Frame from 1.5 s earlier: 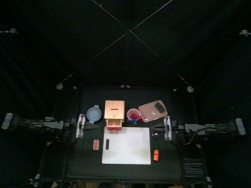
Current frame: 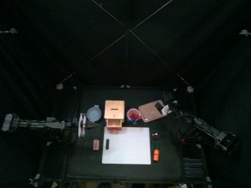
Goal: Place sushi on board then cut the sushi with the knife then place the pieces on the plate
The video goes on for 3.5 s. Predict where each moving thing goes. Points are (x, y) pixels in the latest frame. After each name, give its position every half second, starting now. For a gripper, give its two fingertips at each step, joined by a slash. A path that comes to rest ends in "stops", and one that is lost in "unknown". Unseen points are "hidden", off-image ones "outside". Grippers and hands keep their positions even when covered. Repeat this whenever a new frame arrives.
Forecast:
dark green sushi roll: (160, 108) (160, 108) (160, 108) (159, 108) (157, 115) (153, 123) (145, 130) (140, 134)
robot's right gripper: (160, 109)/(166, 104) (161, 110)/(167, 106) (161, 111)/(167, 106) (160, 109)/(165, 106) (158, 115)/(163, 111) (154, 125)/(159, 122) (148, 133)/(154, 130) (133, 139)/(139, 136)

